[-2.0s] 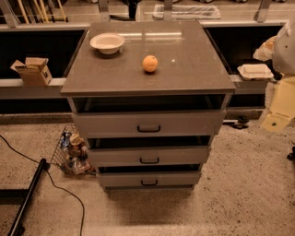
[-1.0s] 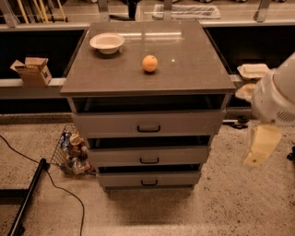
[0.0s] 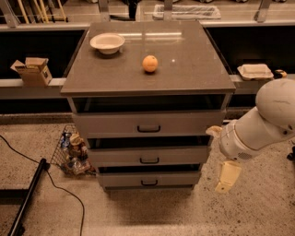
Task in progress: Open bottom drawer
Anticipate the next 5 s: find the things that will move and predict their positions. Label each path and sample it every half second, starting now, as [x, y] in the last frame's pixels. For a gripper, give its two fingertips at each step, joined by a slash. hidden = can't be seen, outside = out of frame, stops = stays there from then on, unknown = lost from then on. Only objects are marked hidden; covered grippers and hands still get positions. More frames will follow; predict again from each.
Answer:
white gripper with yellow fingers: [206, 132]/[220, 192] [193, 135]/[205, 189] [179, 141]/[189, 189] [175, 147]/[185, 193] [172, 158]/[183, 202] [171, 170]/[183, 212] [171, 180]/[183, 220] [170, 182]/[182, 222] [170, 184]/[182, 224] [172, 181]/[183, 219] [173, 177]/[183, 215]

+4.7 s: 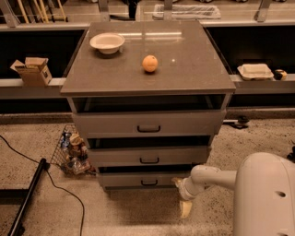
white gripper with yellow fingers: [172, 179]/[183, 217] [173, 177]/[183, 214] [174, 173]/[183, 209] [175, 169]/[182, 205] [176, 166]/[181, 201] [177, 166]/[180, 198] [177, 167]/[178, 193] [176, 170]/[177, 187] [175, 173]/[177, 187] [176, 176]/[177, 190] [175, 176]/[177, 191]

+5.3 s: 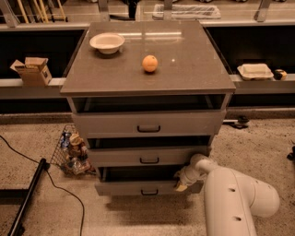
gray drawer with black handle: [149, 182] [149, 182] [149, 182] [149, 184] [149, 187] [149, 190] [149, 190] [149, 190] [149, 191] [149, 192] [150, 194]
white gripper with yellow fingers: [175, 175]/[177, 190] [176, 172]/[178, 200] [177, 173]/[180, 206] [177, 180]/[179, 203] [177, 186]/[178, 200] [178, 190]/[179, 205] [179, 192]/[180, 211] [181, 187]/[181, 221] [181, 189]/[181, 220] [181, 194]/[181, 214] [181, 199]/[181, 213]

